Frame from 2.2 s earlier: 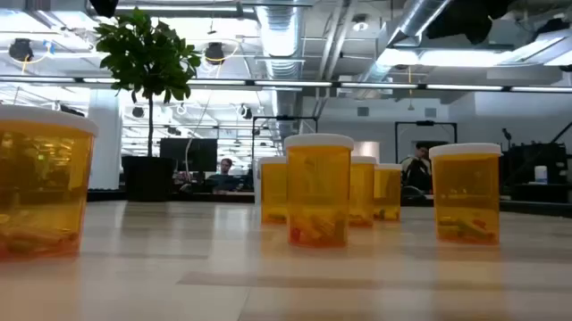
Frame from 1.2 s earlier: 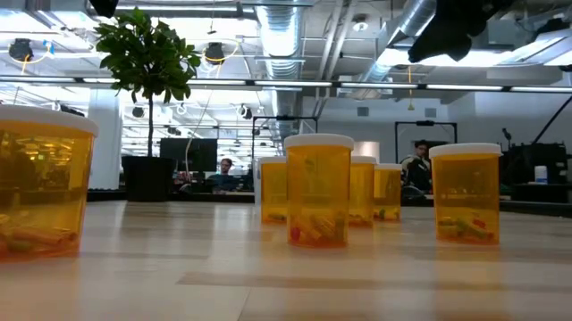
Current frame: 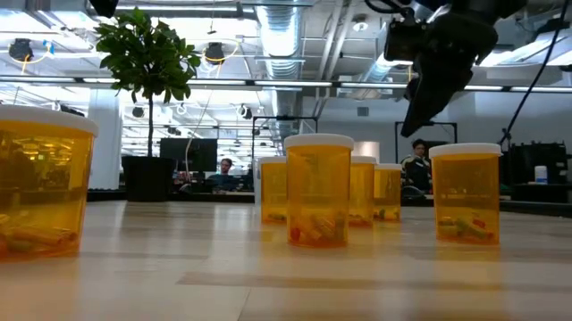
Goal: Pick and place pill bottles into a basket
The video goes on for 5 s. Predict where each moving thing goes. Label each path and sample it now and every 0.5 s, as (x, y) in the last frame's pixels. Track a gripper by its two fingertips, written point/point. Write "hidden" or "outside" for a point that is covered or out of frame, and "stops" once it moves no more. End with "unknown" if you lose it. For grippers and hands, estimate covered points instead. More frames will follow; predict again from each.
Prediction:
robot's right gripper: (409, 128)/(403, 138) (405, 151)/(398, 158) (398, 150)/(389, 154) (395, 147)/(385, 152) (392, 151)/(382, 154) (388, 149)/(375, 152) (390, 149)/(374, 152) (391, 149)/(373, 153) (393, 150)/(372, 153) (392, 163)/(371, 166) (395, 165)/(371, 167)

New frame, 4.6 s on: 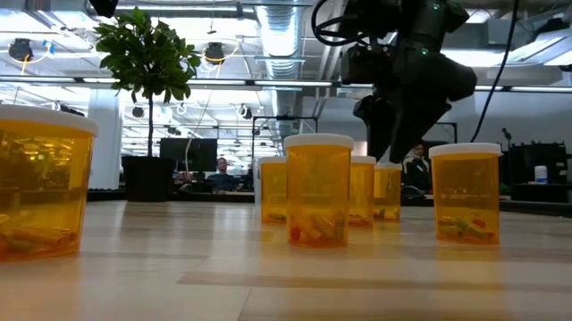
amber pill bottle with white cap: (386, 193) (386, 193) (386, 193) (386, 193) (386, 193) (386, 192) (372, 170) (356, 140) (344, 118) (345, 130) hidden
robot's right gripper: (392, 164)/(371, 166) (396, 165)/(371, 167) (398, 169)/(370, 170) (398, 183)/(370, 182) (396, 183)/(372, 182) (393, 182)/(374, 182) (378, 161)/(360, 163) (360, 120)/(346, 124) (350, 110)/(340, 112) (350, 121)/(342, 122) (341, 151)/(333, 152)

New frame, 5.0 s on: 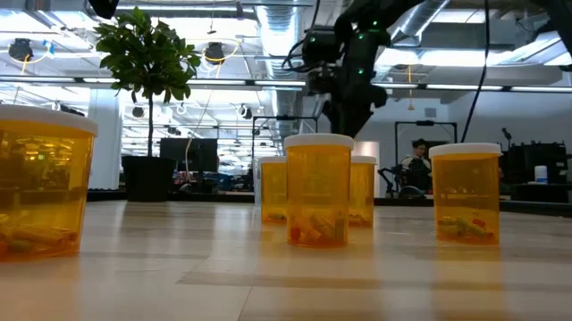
robot's right gripper: (341, 151)/(333, 152) (344, 171)/(333, 172) (342, 171)/(331, 171) (344, 171)/(333, 172) (346, 171)/(335, 172) (357, 165)/(346, 167) (351, 106)/(344, 113) (387, 41)/(381, 65) outside/(397, 20) outside/(477, 10) (478, 44)/(449, 70)

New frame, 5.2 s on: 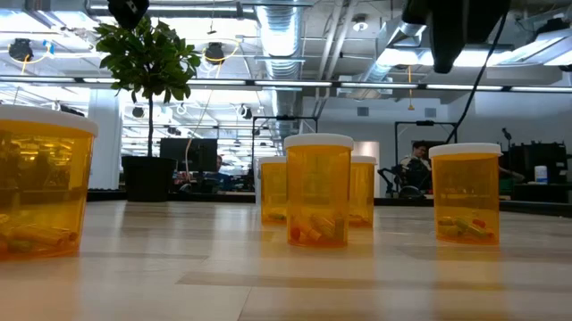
amber pill bottle with white cap: (466, 193) (466, 193) (466, 193) (466, 193) (466, 193) (466, 193) (466, 193) (464, 193) (467, 193) (448, 165) (400, 125)
robot's right gripper: (473, 44)/(443, 72) (469, 80)/(433, 99) (481, 119)/(438, 127) (478, 120)/(441, 127) (478, 140)/(445, 142) (489, 155)/(453, 155) (485, 178)/(449, 174) (478, 178)/(448, 177) (477, 178)/(452, 178) (457, 152)/(435, 158) (408, 92)/(394, 107)

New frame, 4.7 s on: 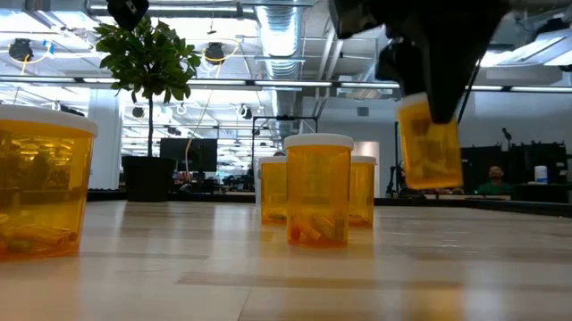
amber pill bottle with white cap: (430, 141) (375, 112) (331, 88) hidden hidden hidden hidden hidden hidden hidden hidden
robot's left gripper: outside outside outside outside outside outside outside outside (191, 1)/outside outside outside
robot's right gripper: (437, 124)/(420, 134) (370, 72)/(363, 87) (330, 83)/(332, 92) (320, 100)/(324, 107) (323, 116)/(327, 121) (323, 146)/(325, 148) (328, 132)/(328, 136) (331, 65)/(328, 74) (351, 58)/(349, 66) (343, 68)/(346, 79) (351, 54)/(348, 78)

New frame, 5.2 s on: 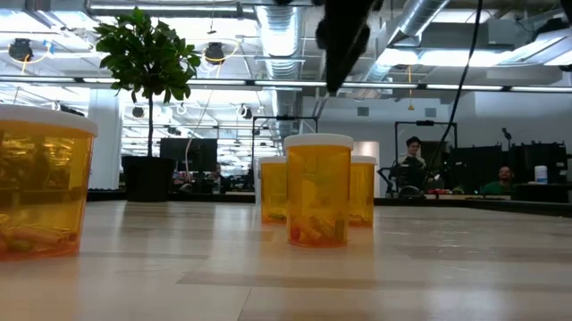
robot's right gripper: (335, 74)/(334, 95) (354, 113)/(346, 119) (354, 128)/(346, 130) (372, 145)/(357, 149) (370, 152)/(354, 154) (359, 151)/(344, 154) (354, 164)/(338, 166) (354, 164)/(338, 166) (349, 162)/(337, 166) (354, 163)/(345, 167) (363, 182)/(354, 183)

